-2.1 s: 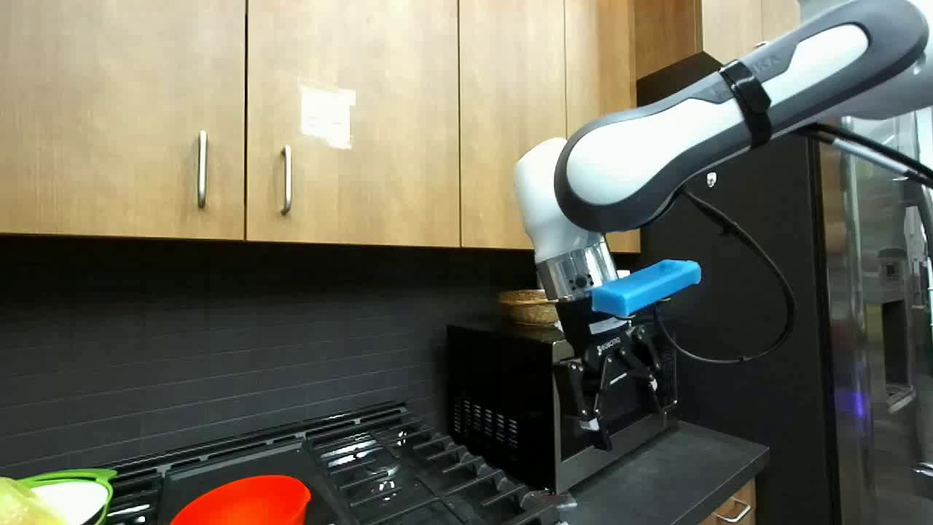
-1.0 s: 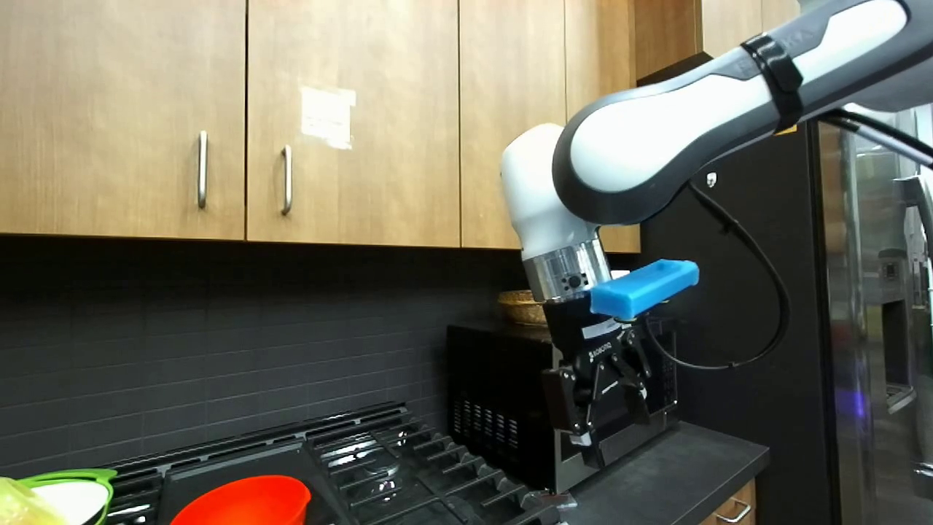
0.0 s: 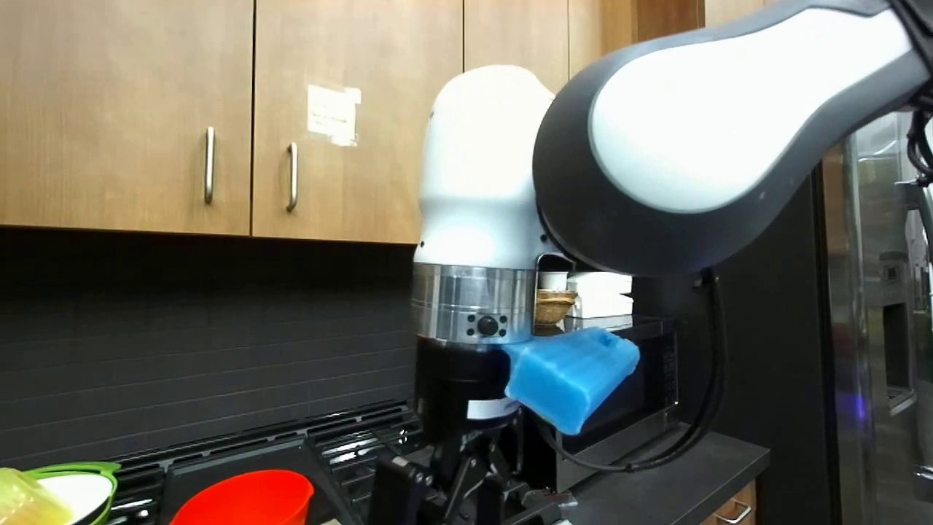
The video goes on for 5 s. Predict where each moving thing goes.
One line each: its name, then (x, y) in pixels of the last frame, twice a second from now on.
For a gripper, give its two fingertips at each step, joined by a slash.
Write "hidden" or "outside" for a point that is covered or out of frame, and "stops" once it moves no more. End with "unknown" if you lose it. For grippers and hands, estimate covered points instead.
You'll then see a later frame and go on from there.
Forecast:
gripper: outside outside outside outside outside outside outside outside (6, 507)/outside (5, 522)/outside (28, 500)/outside

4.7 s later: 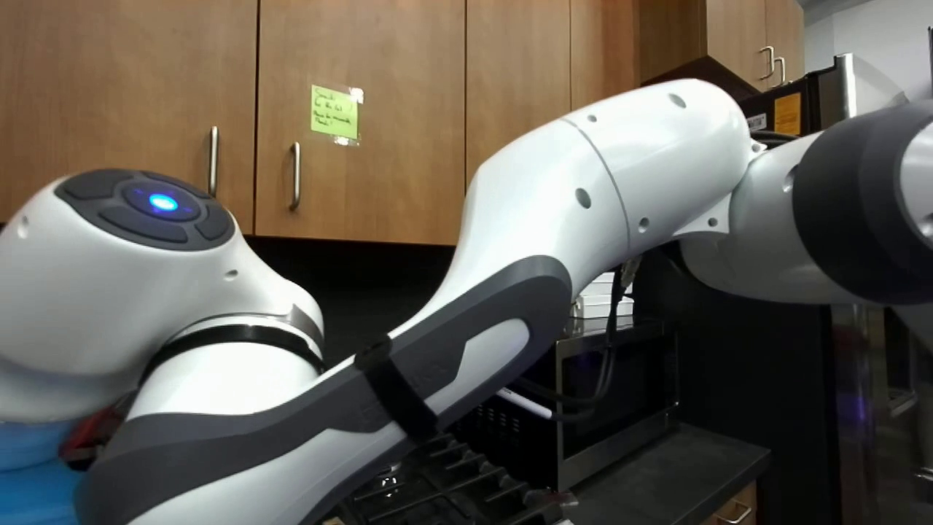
gripper: outside (37, 481)/outside outside outside outside outside outside outside outside outside (3, 514)/outside

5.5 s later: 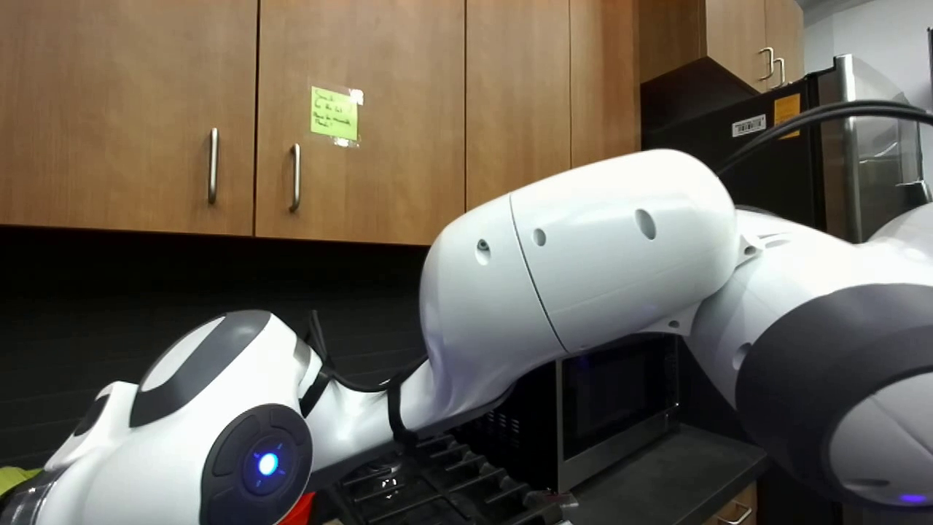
clear spoon with red handle: hidden hidden hidden hidden hidden hidden hidden hidden hidden (68, 400) (161, 430)
gripper: (15, 518)/outside outside outside outside outside outside outside outside outside (91, 355)/(84, 355) (166, 368)/(160, 369)

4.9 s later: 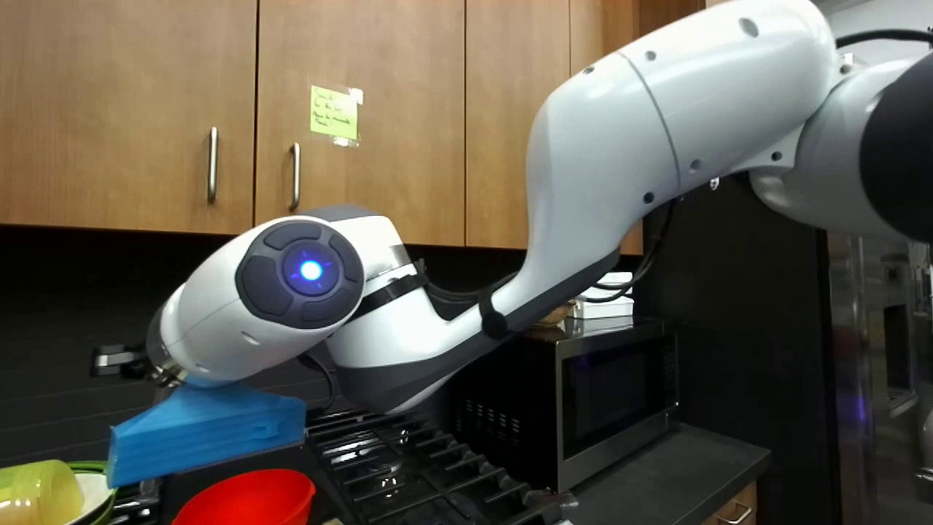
red bowl: (245, 509) (245, 509) (245, 509) (250, 512) (249, 517) (239, 520) (230, 523) (226, 524) (226, 523) (229, 521) (235, 518)
clear spoon with red handle: (153, 430) (215, 427) (255, 455) (262, 482) (246, 502) (216, 511) (186, 519) (169, 494) (182, 470) (213, 458) (245, 445)
gripper: (159, 372)/(153, 372) (218, 368)/(212, 369) (262, 395)/(257, 395) (273, 424)/(267, 425) (270, 460)/(264, 461) (233, 486)/(227, 487) (209, 487)/(202, 489) (179, 444)/(173, 445) (188, 424)/(182, 424) (223, 413)/(218, 414) (262, 393)/(257, 394)

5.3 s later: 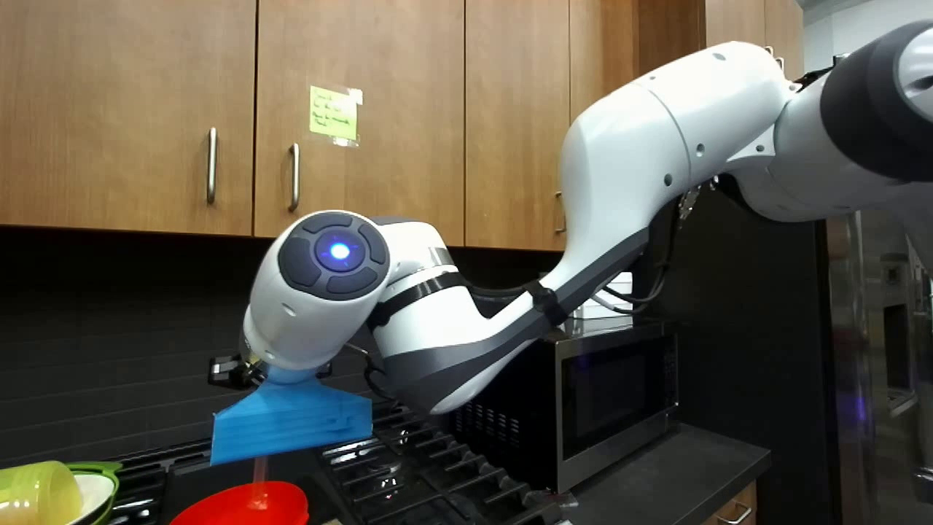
red bowl: (239, 516) (245, 513) (264, 506) (267, 506) (262, 511) (255, 513) (255, 512) (255, 512) (255, 510) (258, 506) (261, 501)
clear spoon with red handle: (262, 437) (276, 429) (308, 440) (304, 463) (293, 477) (280, 482) (260, 470) (247, 461) (251, 456) (263, 445) (282, 431)
gripper: (265, 387)/(260, 387) (282, 380)/(277, 380) (310, 391)/(306, 391) (316, 416)/(312, 416) (307, 432)/(303, 433) (294, 439)/(289, 440) (270, 422)/(265, 423) (256, 418)/(251, 419) (252, 429)/(247, 429) (264, 401)/(260, 401) (287, 385)/(283, 385)

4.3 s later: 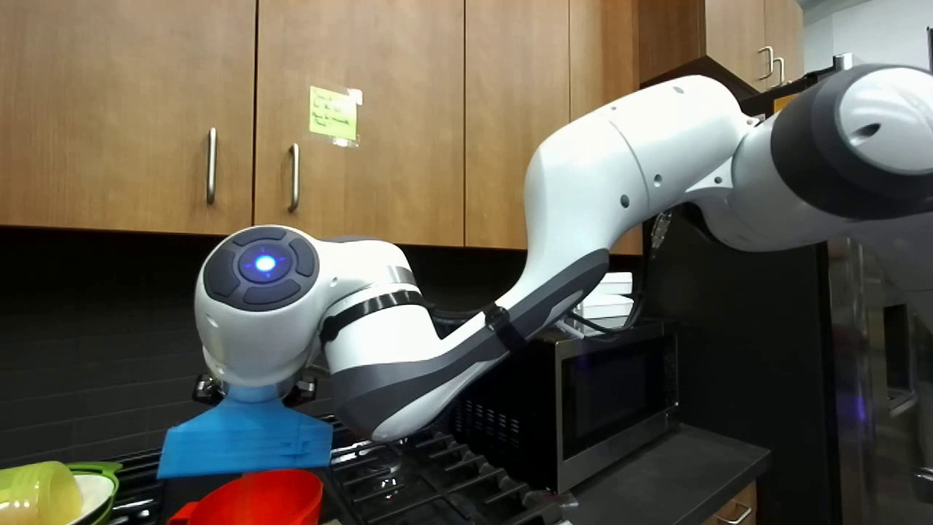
clear spoon with red handle: (257, 449) (275, 436) (292, 426) (297, 441) (290, 464) (268, 473) (250, 482) (232, 483) (228, 466) (245, 442) (266, 418)
gripper: (259, 410)/(254, 410) (279, 389)/(275, 389) (299, 379)/(295, 379) (307, 406)/(303, 406) (306, 427)/(302, 428) (282, 439)/(277, 439) (250, 450)/(245, 451) (231, 436)/(226, 437) (220, 426)/(216, 426) (249, 392)/(245, 392) (265, 374)/(261, 374)

